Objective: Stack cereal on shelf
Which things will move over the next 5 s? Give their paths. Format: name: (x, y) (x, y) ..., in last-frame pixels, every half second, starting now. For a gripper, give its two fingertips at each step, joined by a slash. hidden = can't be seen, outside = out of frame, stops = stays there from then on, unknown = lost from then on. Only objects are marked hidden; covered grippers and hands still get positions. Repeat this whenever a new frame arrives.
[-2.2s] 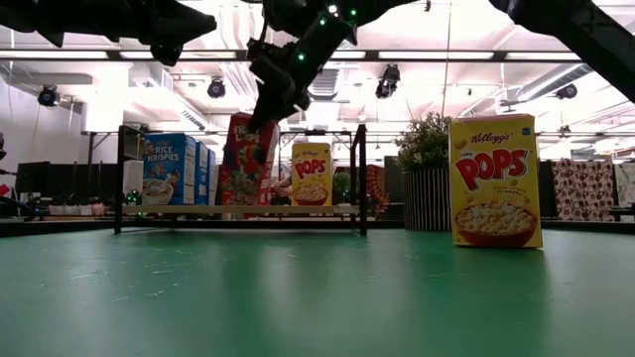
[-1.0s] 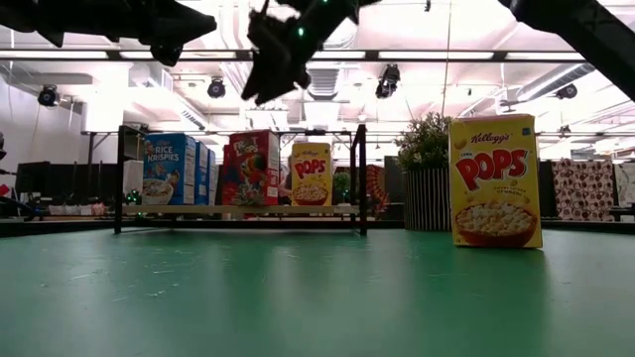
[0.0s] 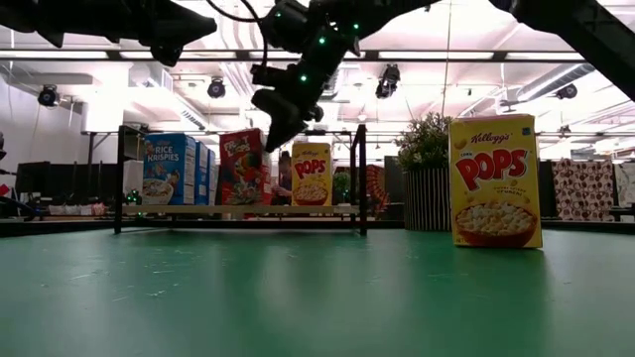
yellow Corn Pops cereal box: (495, 181) (495, 181) (495, 181) (495, 181) (495, 181) (495, 181) (495, 181) (491, 177) (484, 169) (486, 179) (468, 171)
robot's right gripper: (260, 141)/(261, 141) (256, 147)/(256, 147) (254, 145)/(254, 145) (256, 104)/(256, 105) (339, 75)/(341, 82) (413, 45)/(412, 59) (476, 68)/(480, 89) (484, 124)/(486, 140) (459, 94)/(460, 104) (460, 119)/(462, 128) (463, 128)/(464, 134)

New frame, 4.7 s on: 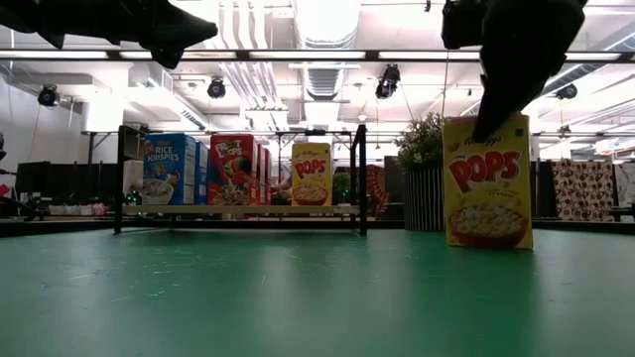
yellow Corn Pops cereal box: (487, 181) (455, 165) (370, 151) (303, 144) (308, 166) (308, 169) stops
robot's right gripper: (462, 126)/(463, 135) (435, 114)/(437, 121) (302, 55)/(306, 62) (292, 115)/(293, 118) (298, 132)/(299, 134) (296, 126)/(298, 128) (271, 105)/(274, 106) (274, 127)/(274, 127) (272, 113)/(272, 113) (322, 125)/(322, 125) (321, 135)/(321, 135)

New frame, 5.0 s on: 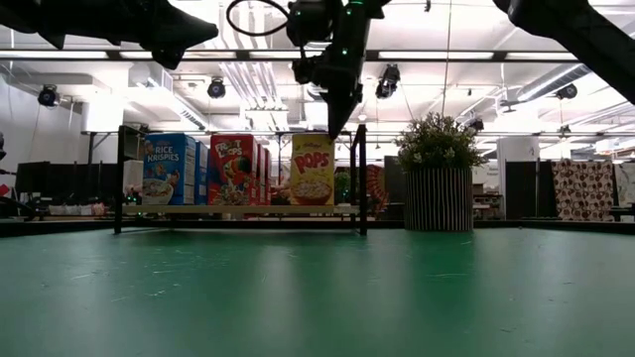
robot's left gripper: (216, 32)/(214, 30) (216, 32)/(214, 30) (216, 32)/(214, 30) (216, 32)/(214, 30) (216, 32)/(214, 30) (197, 31)/(196, 29) (162, 16)/(160, 13) (144, 20)/(141, 16) (151, 55)/(149, 52) stops
robot's right gripper: (321, 135)/(321, 135) (322, 126)/(322, 126) (323, 128)/(323, 128) (320, 131)/(320, 131) (319, 129)/(319, 129) (313, 109)/(313, 109) (294, 86)/(294, 86) (286, 113)/(286, 113) (308, 64)/(308, 64) (406, 37)/(406, 37) (472, 18)/(472, 19)

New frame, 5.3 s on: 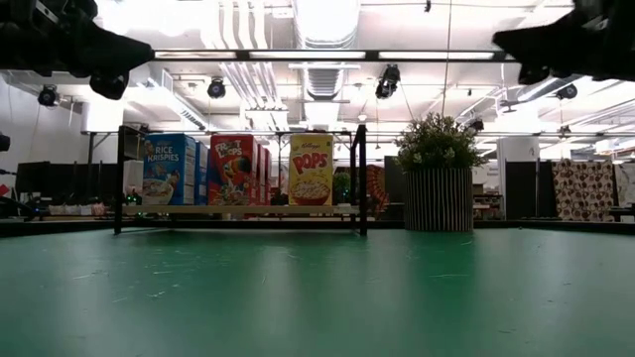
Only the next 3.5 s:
robot's right gripper: (493, 29)/(493, 29) (503, 46)/(503, 46) (501, 92)/(501, 92) stops

